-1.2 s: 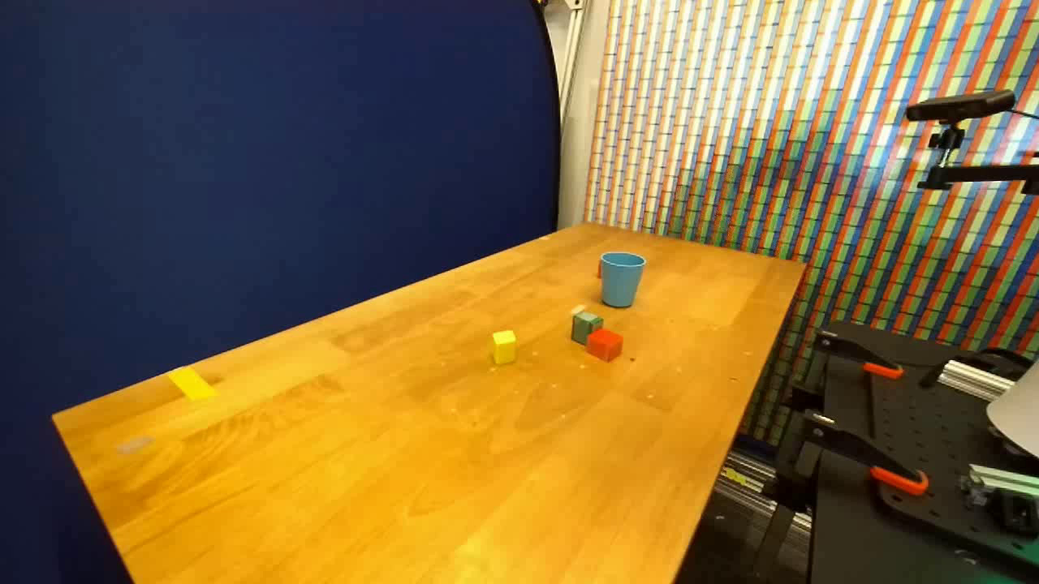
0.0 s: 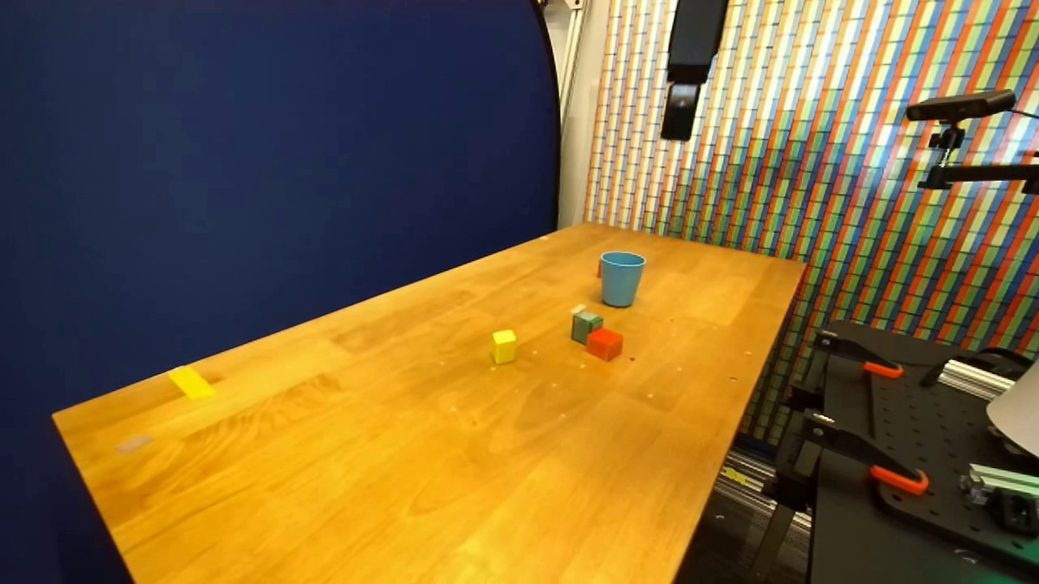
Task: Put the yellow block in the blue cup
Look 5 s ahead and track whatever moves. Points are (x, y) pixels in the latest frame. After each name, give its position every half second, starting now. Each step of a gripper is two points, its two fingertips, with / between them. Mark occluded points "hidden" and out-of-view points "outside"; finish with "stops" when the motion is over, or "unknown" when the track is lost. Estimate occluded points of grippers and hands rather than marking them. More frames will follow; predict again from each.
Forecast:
yellow block: (503, 347) (503, 347) (503, 347) (503, 347) (503, 347) (511, 337) (548, 279) (585, 215) (614, 218) (623, 221) hidden
gripper: (678, 122)/(675, 136) (610, 256)/(596, 283) (575, 308)/(556, 338) (537, 330)/(516, 361) (513, 334)/(490, 365) (509, 341)/(497, 359) (549, 273)/(537, 288) (590, 211)/(575, 225) (622, 217)/(606, 229) (632, 217)/(610, 233) (637, 214)/(604, 238)

